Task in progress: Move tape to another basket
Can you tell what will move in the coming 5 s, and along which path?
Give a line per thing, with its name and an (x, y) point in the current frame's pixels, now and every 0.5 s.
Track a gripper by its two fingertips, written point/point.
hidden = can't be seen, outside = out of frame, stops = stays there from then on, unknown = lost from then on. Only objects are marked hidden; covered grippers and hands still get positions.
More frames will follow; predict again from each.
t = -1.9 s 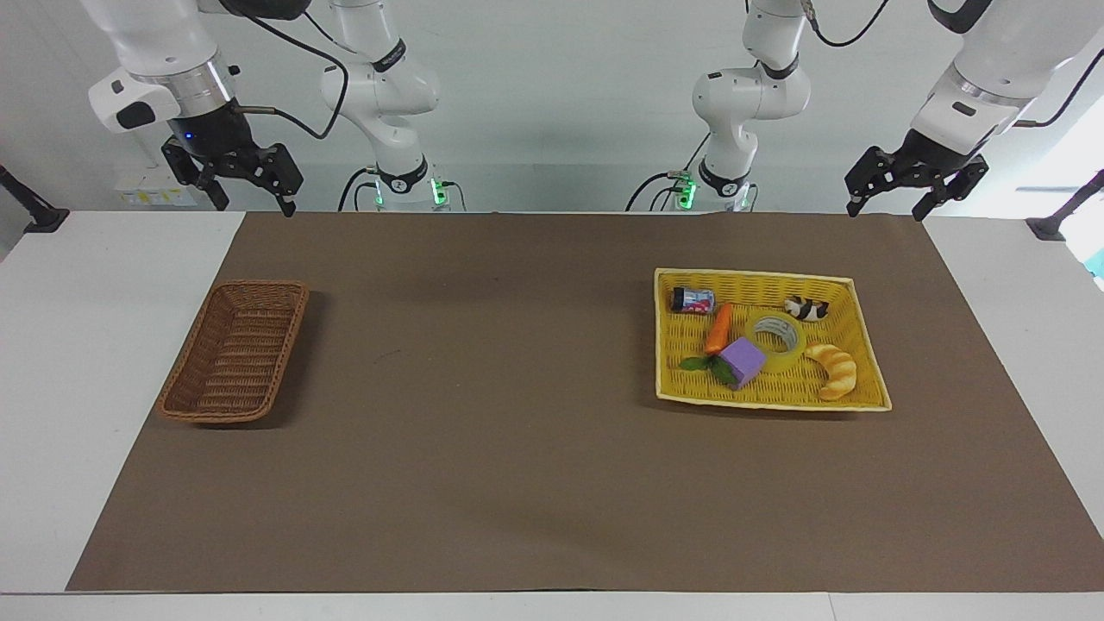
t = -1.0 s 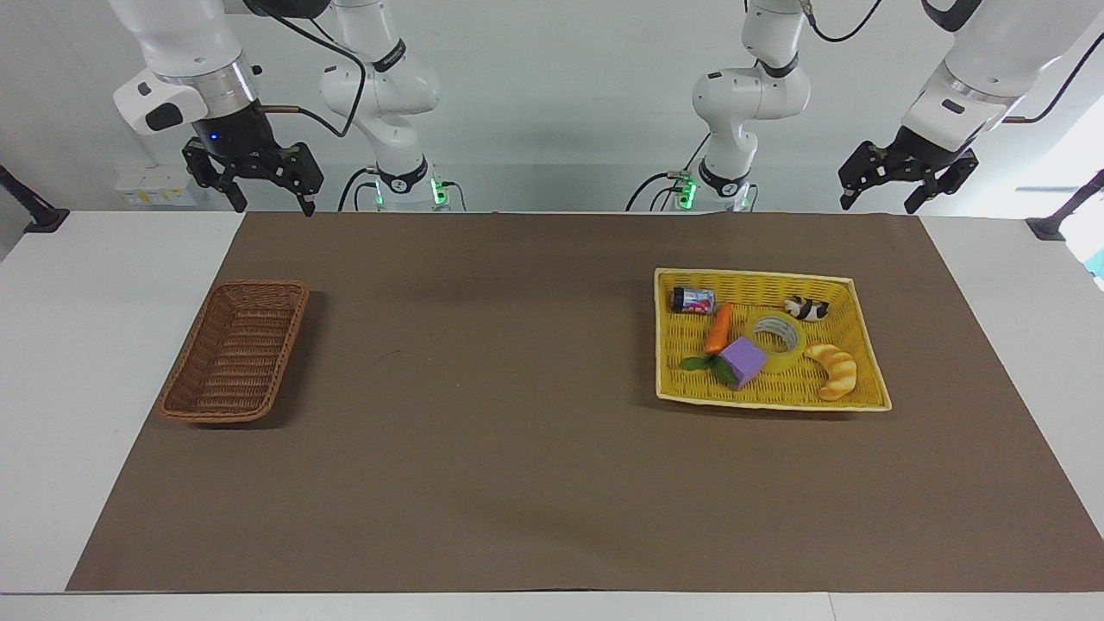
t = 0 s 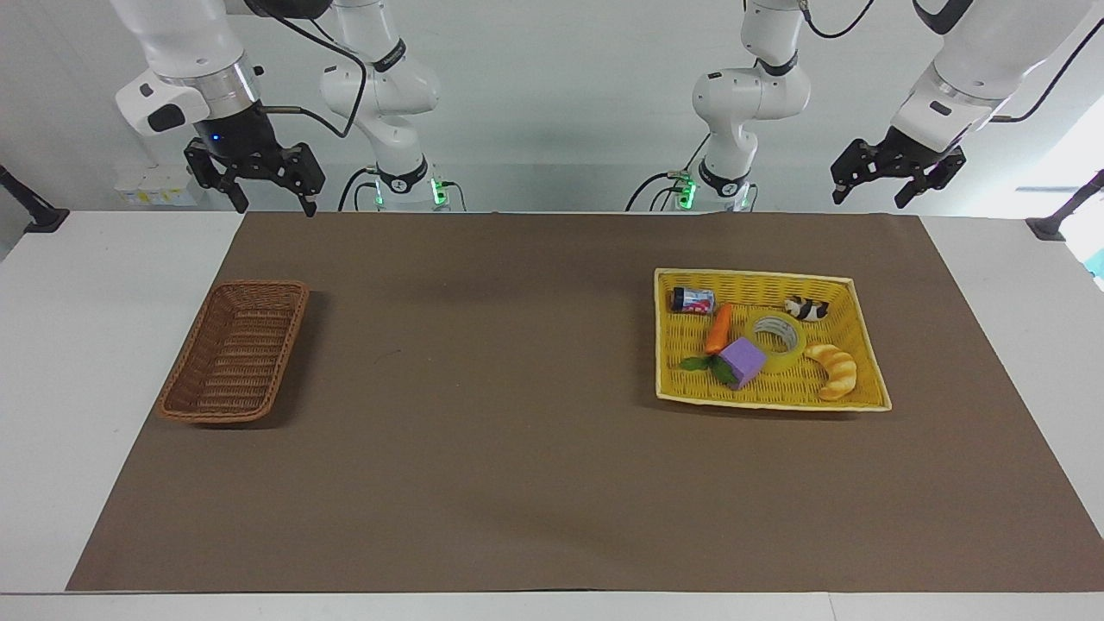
yellow tape roll: (775, 340) (775, 340) (775, 340) (775, 340) (771, 342) (772, 340) (750, 333) (684, 314) (604, 288) (526, 249) (499, 232)
robot's left gripper: (838, 197)/(897, 201) (839, 218)/(895, 229) (817, 263)/(869, 273) (800, 310)/(842, 318) (781, 345)/(801, 349) (795, 347)/(806, 349) (800, 332)/(810, 333) (700, 315)/(710, 314) (608, 279)/(618, 277) (536, 242)/(547, 242) (517, 229)/(528, 229)
robot's right gripper: (246, 208)/(309, 211) (248, 208)/(311, 211) (248, 208)/(311, 211) (248, 208)/(311, 211) (248, 208)/(311, 211) (250, 209)/(313, 212) (290, 212)/(349, 206) (390, 214)/(445, 197) (457, 233)/(504, 212) (464, 237)/(509, 215) (454, 241)/(492, 219)

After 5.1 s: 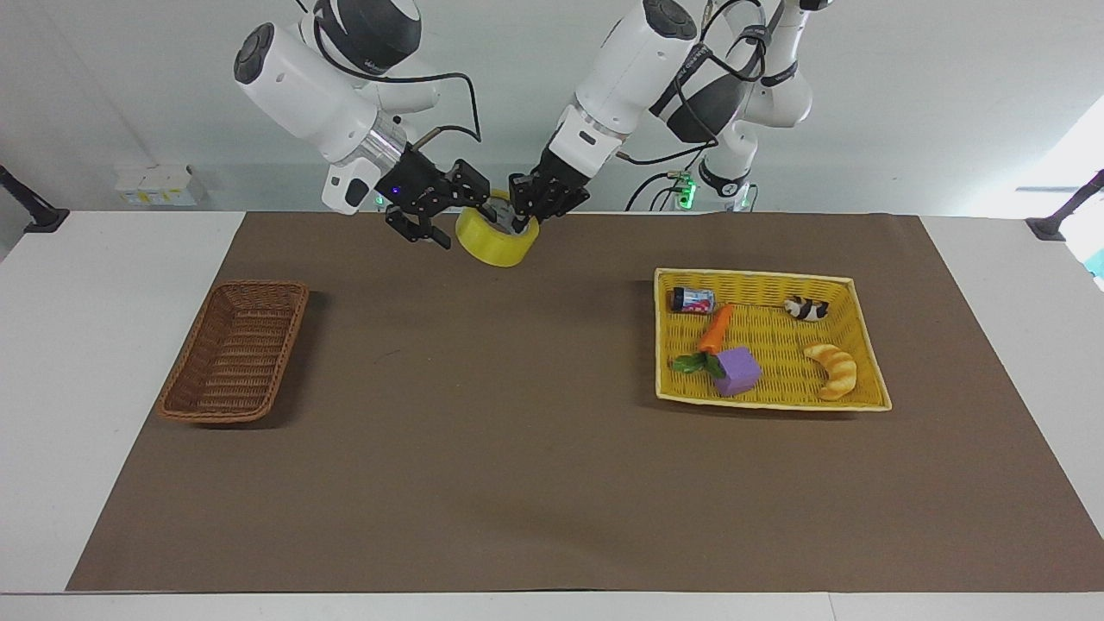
yellow tape roll: (497, 229) (483, 224) (441, 228) (333, 239) (278, 261) (230, 314) (236, 337) (241, 343) stops
robot's left gripper: (516, 228)/(526, 229) (509, 200)/(545, 207) (605, 232)/(651, 235) (739, 274)/(793, 274) (796, 255)/(854, 250) (827, 235)/(888, 231) stops
robot's right gripper: (462, 238)/(491, 221) (471, 235)/(473, 234) (434, 237)/(434, 237) (319, 249)/(319, 249) (241, 296)/(241, 296) (231, 332)/(231, 332) (237, 346)/(237, 346) (232, 348)/(246, 344) (195, 347)/(226, 336) (170, 328)/(223, 315) (202, 303)/(262, 300)

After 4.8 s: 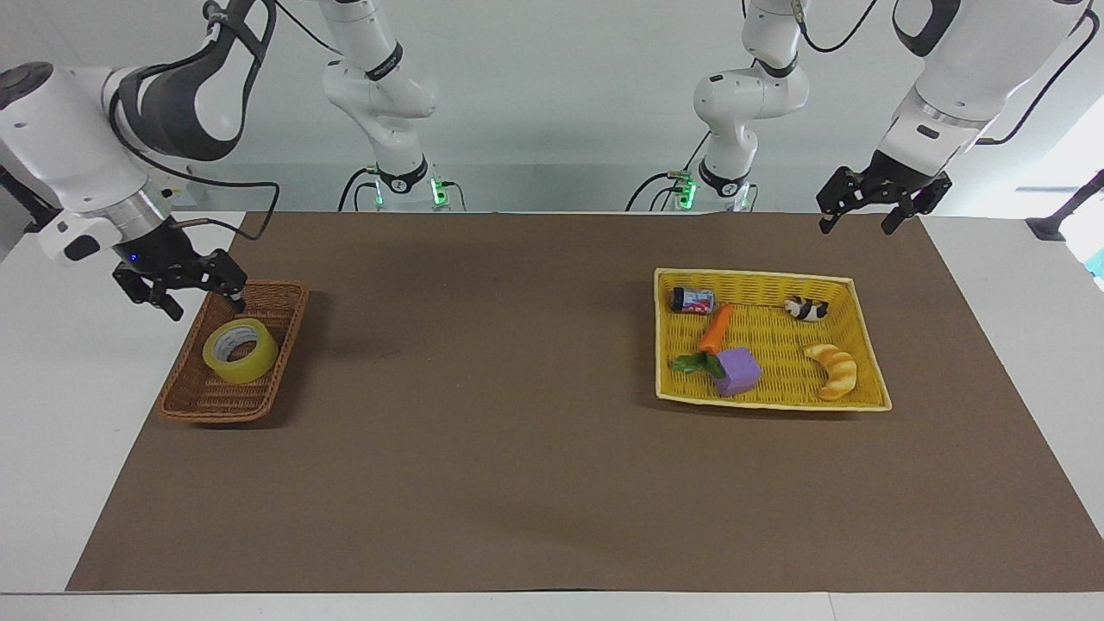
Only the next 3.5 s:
robot's right gripper: (181, 316)/(239, 309) (238, 287)/(297, 287) (296, 258)/(355, 263) (268, 202)/(330, 210) (248, 189)/(311, 196) (244, 188)/(307, 195) (240, 187)/(304, 191) (238, 178)/(302, 182)

